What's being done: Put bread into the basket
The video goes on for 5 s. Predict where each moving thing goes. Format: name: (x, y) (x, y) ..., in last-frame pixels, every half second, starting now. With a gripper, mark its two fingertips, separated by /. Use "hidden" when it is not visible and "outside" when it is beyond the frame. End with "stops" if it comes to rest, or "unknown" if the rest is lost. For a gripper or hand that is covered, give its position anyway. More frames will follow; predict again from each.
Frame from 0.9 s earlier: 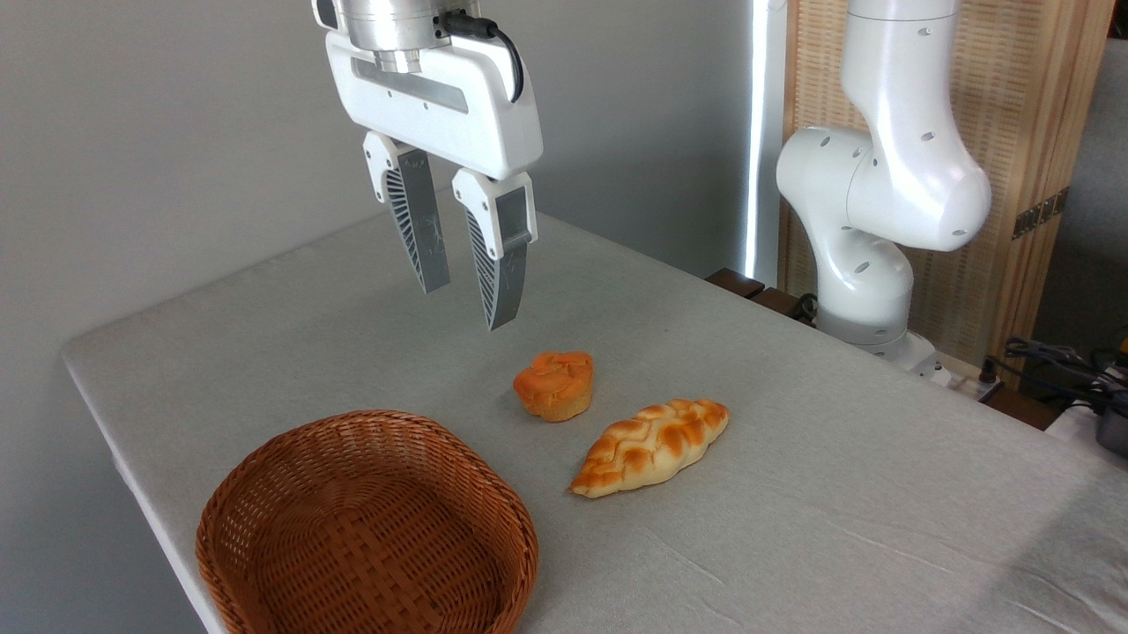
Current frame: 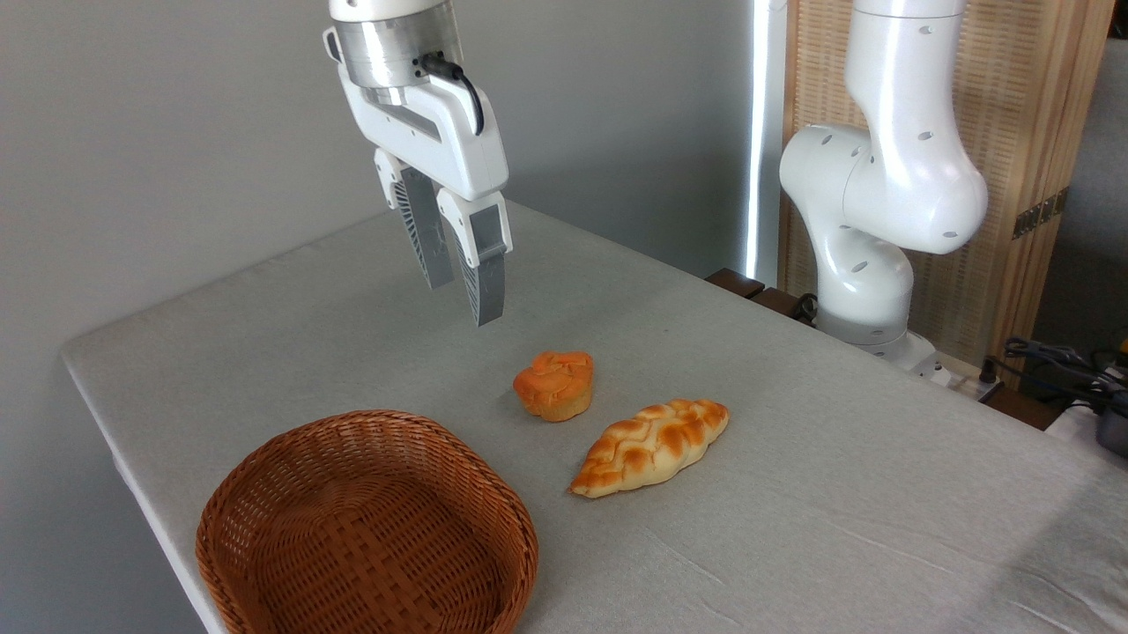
round orange bread bun: (555, 386) (555, 386) (555, 386) (539, 389) (457, 408) (375, 426) (324, 459) (321, 493) (328, 521) stops
robot gripper: (441, 284)/(488, 322) (479, 315)/(518, 349) (517, 346)/(549, 376) (532, 375)/(556, 401) (454, 390)/(475, 413) (376, 406)/(393, 426) (327, 440)/(337, 458) (322, 475)/(328, 495) (319, 451)/(330, 495) (324, 354)/(379, 391) (382, 306)/(444, 341)

